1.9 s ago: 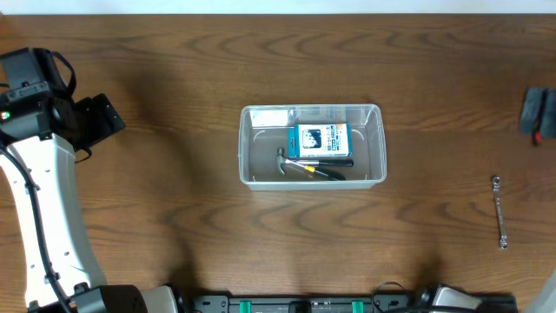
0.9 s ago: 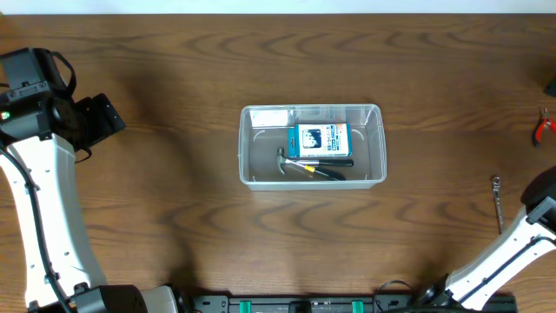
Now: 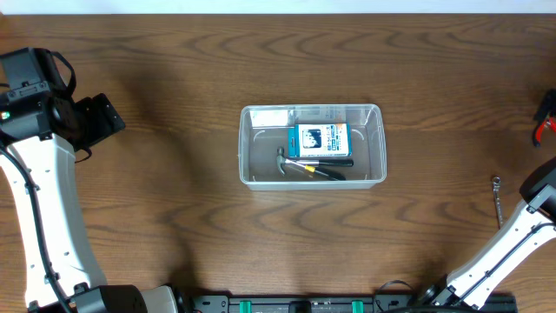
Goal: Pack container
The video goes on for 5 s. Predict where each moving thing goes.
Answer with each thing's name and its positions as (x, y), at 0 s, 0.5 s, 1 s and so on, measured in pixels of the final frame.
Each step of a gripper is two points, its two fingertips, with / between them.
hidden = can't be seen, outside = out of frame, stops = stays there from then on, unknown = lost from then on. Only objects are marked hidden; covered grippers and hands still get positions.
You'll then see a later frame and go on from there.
red-handled pliers: (546, 127) (546, 127) (546, 127) (546, 127) (546, 127) (545, 126) (544, 119) (538, 88) (458, 86) (360, 90) (317, 104)
robot's right gripper: (540, 116)/outside (533, 111)/outside (523, 119)/outside (520, 123)/outside (520, 121)/outside (530, 123)/(550, 131) (539, 129)/(540, 129) (537, 92)/(538, 92) (413, 29)/(414, 29) (330, 77)/(331, 76) (328, 148)/(328, 148)

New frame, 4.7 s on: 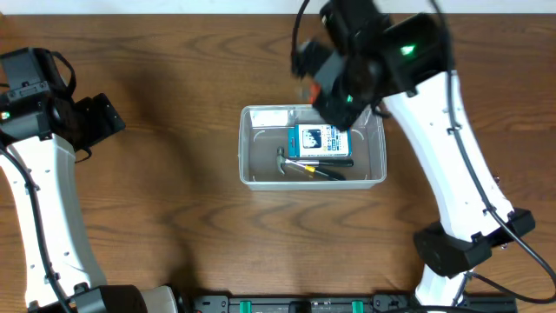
red-handled pliers: (321, 92) (315, 111) (309, 130) (305, 145) (303, 154) (301, 163) stops
robot's right gripper: (326, 120)/(327, 119) (324, 151)/(325, 149) (315, 145)/(316, 144) (312, 154)/(314, 150) (308, 157)/(313, 149) (308, 128)/(335, 97) (407, 141)/(460, 119) (476, 194)/(539, 204) (472, 184)/(533, 182) (468, 186)/(523, 178) (496, 201)/(552, 195)

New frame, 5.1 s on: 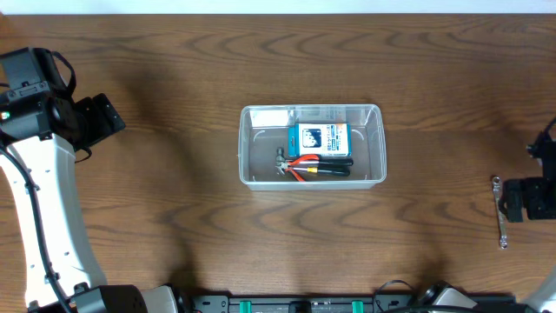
robot's right gripper: (502, 207)/outside (502, 206)/(553, 206) (491, 212)/(536, 220) (502, 211)/(550, 218) (486, 212)/(529, 213) (488, 213)/(530, 213) (488, 210)/(531, 207) (483, 210)/(526, 206) (481, 202)/(523, 199) (480, 206)/(522, 206) (482, 209)/(525, 210)

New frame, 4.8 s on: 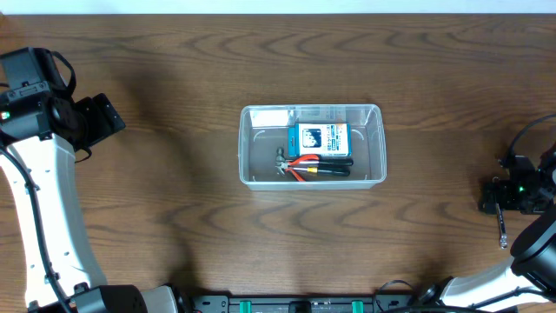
silver wrench: (500, 212) (500, 212) (500, 212) (500, 212) (500, 212) (498, 213) (499, 207) (497, 167) (423, 115) (355, 109) (340, 116)
robot's right gripper: (483, 208)/(526, 209) (479, 212)/(521, 213) (479, 212)/(521, 213) (482, 213)/(518, 213) (490, 214)/(508, 214) (494, 216)/(504, 216) (498, 216)/(500, 216) (505, 168)/(507, 168) (414, 109)/(415, 108) (340, 105)/(340, 103) (319, 118)/(319, 116)

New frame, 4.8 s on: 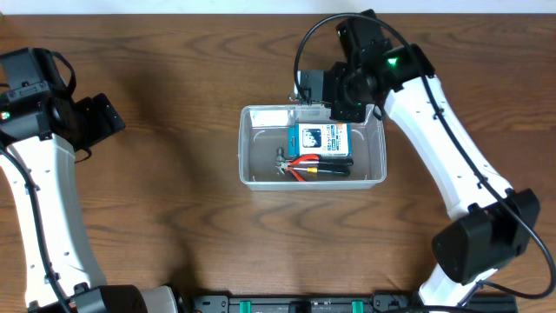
silver wrench: (344, 107) (333, 130) (331, 145) (334, 155) stops
robot's right gripper: (326, 105)/(326, 103) (319, 134)/(319, 132) (329, 149)/(329, 145) (331, 157)/(331, 143) (315, 132)/(323, 92) (362, 92)/(399, 50) (464, 161)/(545, 129) (468, 200)/(545, 192) (419, 197)/(479, 181) (425, 192)/(487, 179) (452, 203)/(517, 203)

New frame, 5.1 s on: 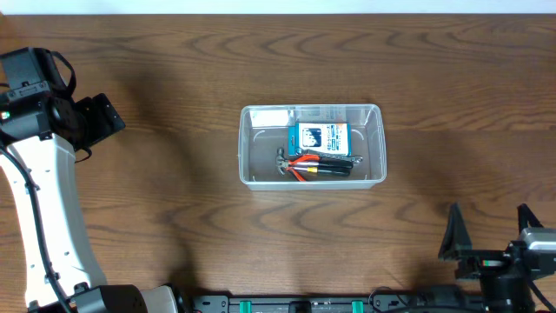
robot's left gripper: (64, 145)/(110, 120) (64, 145)/(110, 120) (64, 145)/(110, 120) (64, 145)/(110, 120) (64, 145)/(110, 120) (64, 145)/(110, 120) (64, 145)/(109, 120) (84, 159)/(138, 139) (112, 210)/(165, 196) (112, 199)/(163, 185) (122, 172)/(175, 169)
robot's right gripper: (454, 202)/(520, 204) (446, 179)/(512, 180) (424, 168)/(479, 170) (412, 174)/(462, 174) stops

